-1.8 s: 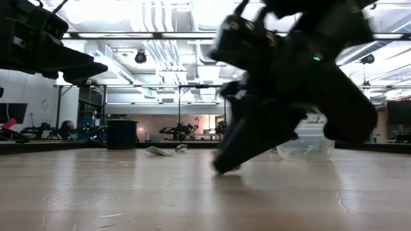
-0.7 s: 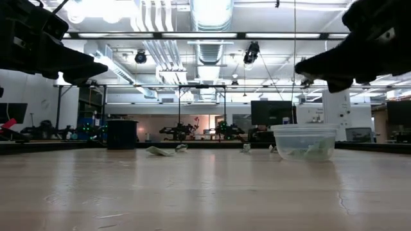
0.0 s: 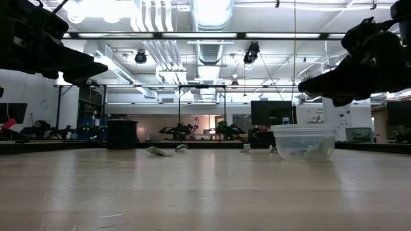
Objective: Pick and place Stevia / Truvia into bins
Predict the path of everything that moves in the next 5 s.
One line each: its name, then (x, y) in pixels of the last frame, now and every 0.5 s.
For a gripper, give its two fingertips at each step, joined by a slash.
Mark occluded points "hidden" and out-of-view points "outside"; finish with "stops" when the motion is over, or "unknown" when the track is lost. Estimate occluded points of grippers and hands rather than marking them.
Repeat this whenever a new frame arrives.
green and white sweetener packet: (306, 83) (307, 86) (304, 113) (302, 151) (306, 151) stops
robot's right gripper: (297, 88)/(297, 88) (298, 91)/(298, 91) (298, 91)/(297, 93) (299, 91)/(297, 95) (295, 92)/(294, 98) (281, 114)/(284, 119) (277, 129)/(282, 135) (264, 137)/(270, 139) (269, 142)/(276, 143) (263, 159)/(270, 158) (274, 154)/(280, 153)

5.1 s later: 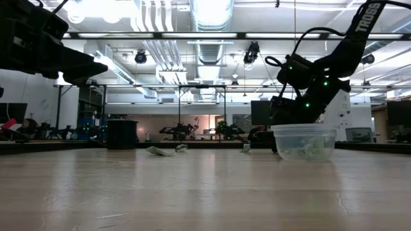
green and white sweetener packet: hidden hidden hidden hidden hidden (293, 114) (299, 89) (299, 83) (289, 110) (293, 129) (296, 148)
robot's right gripper: (275, 154)/(280, 154) (274, 154)/(279, 153) (282, 156)/(286, 155) (288, 157)/(290, 156) (289, 153)/(289, 153) (294, 123)/(294, 123) (304, 99)/(304, 99) (298, 93)/(298, 93) (304, 88)/(296, 94) (300, 84)/(287, 94) (284, 97)/(278, 101)

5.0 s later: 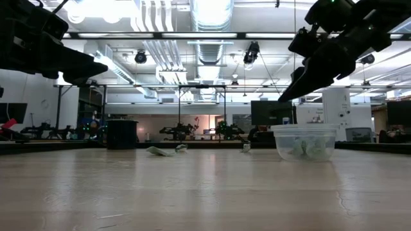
robot's left gripper: (104, 78)/(93, 73) (104, 78)/(93, 73) (104, 78)/(93, 73) (104, 78)/(93, 73) (104, 78)/(93, 73) (104, 78)/(93, 73) (104, 78)/(93, 73) (104, 78)/(93, 73) (106, 72)/(94, 65) (107, 64)/(96, 56) (108, 57)/(97, 45)
robot's right gripper: (284, 97)/(278, 101) (268, 109)/(266, 111) (253, 131)/(256, 134) (237, 138)/(244, 142) (243, 142)/(250, 143) (243, 141)/(250, 143) (243, 142)/(250, 143) (240, 152)/(247, 152) (240, 151)/(246, 151) (244, 152)/(244, 152) (241, 150)/(241, 150)

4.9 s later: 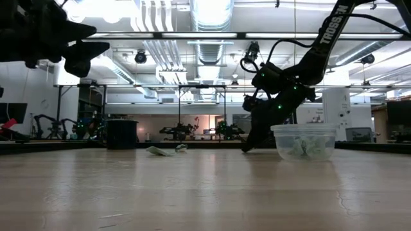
small crumpled sweetener packet: (246, 148) (236, 123) (231, 96) hidden hidden hidden hidden hidden hidden hidden hidden
robot's left gripper: (108, 56)/(97, 45) (108, 43)/(97, 30) (108, 42)/(96, 26) (110, 27)/(98, 6) (124, 21)/(115, 0) (160, 11)/outside (198, 7)/outside (213, 14)/outside (225, 11)/outside (225, 10)/outside (224, 3)/outside
robot's right gripper: (241, 151)/(242, 151) (232, 128)/(232, 129) (227, 95)/(227, 96) (217, 75)/(217, 75) (204, 51)/(204, 51) (200, 19)/(200, 19) (202, 3)/(202, 3) outside stops

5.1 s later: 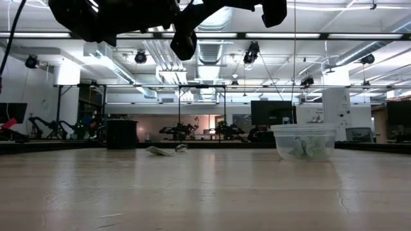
robot's left gripper: (223, 3)/outside (223, 3)/outside (223, 1)/outside outside outside outside outside outside outside outside outside
robot's right gripper: outside (204, 0)/outside (204, 1)/outside outside outside outside outside outside outside outside outside

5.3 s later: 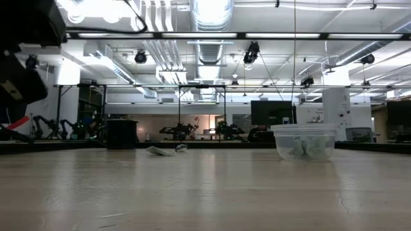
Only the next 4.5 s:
robot's left gripper: outside outside outside outside outside outside outside (47, 56)/outside (152, 69)/(148, 49) (168, 58)/(166, 42)
robot's right gripper: outside outside outside outside outside outside outside (309, 0)/(303, 9) (332, 3)/(324, 13) (325, 30)/(319, 38)

